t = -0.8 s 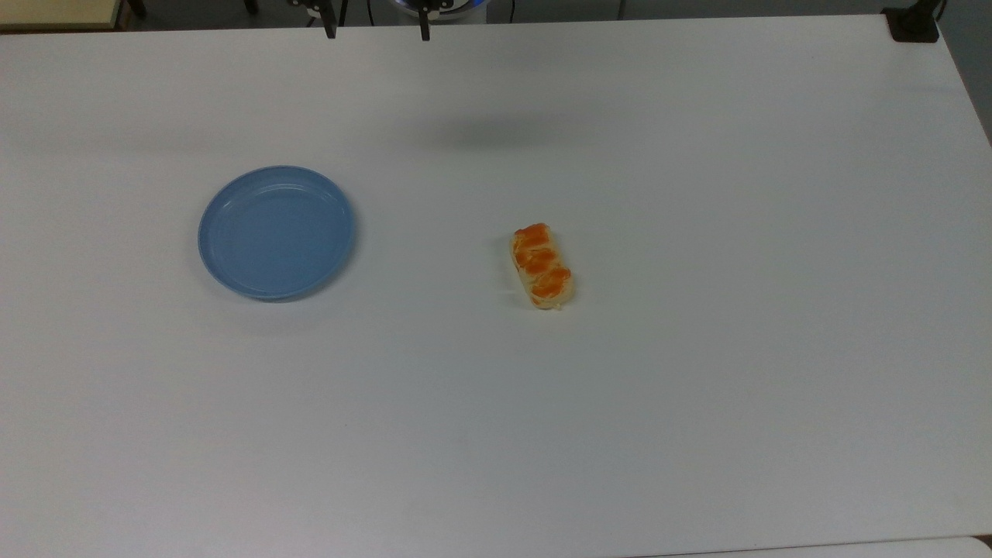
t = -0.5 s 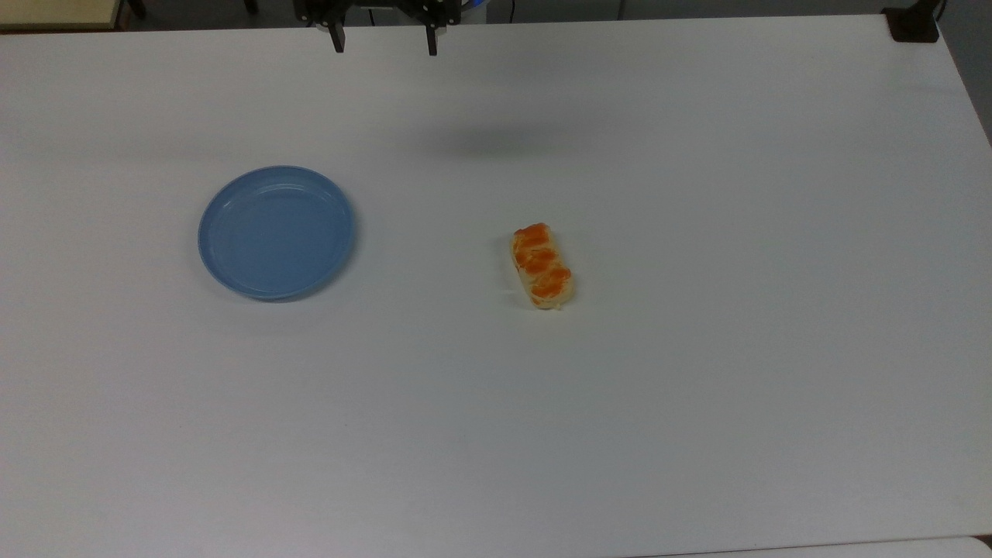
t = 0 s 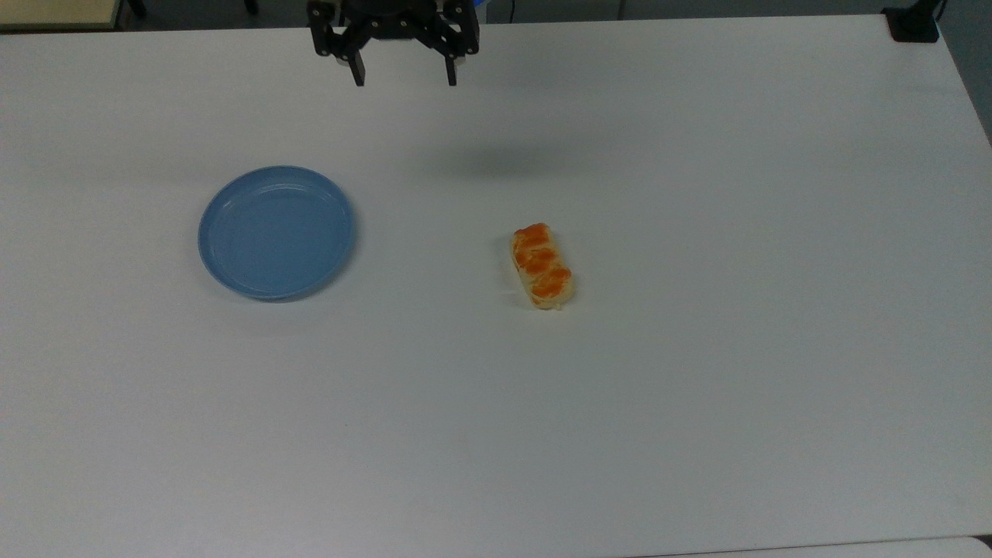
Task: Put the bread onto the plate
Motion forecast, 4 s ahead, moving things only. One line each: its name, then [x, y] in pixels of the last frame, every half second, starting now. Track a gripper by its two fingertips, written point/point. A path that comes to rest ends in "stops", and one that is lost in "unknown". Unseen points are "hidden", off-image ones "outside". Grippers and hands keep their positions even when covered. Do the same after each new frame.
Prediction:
golden brown bread: [541, 267] [541, 267] [541, 267] [544, 265] [531, 227] [335, 136] [260, 194] [274, 238] [277, 233]
gripper: [365, 78]/[449, 79] [493, 200]/[572, 191] [524, 266]/[594, 255] [524, 279]/[575, 272] [527, 241]/[553, 239] [338, 112]/[368, 110] [238, 182]/[267, 182] [255, 229]/[301, 229] [232, 178]/[305, 192]

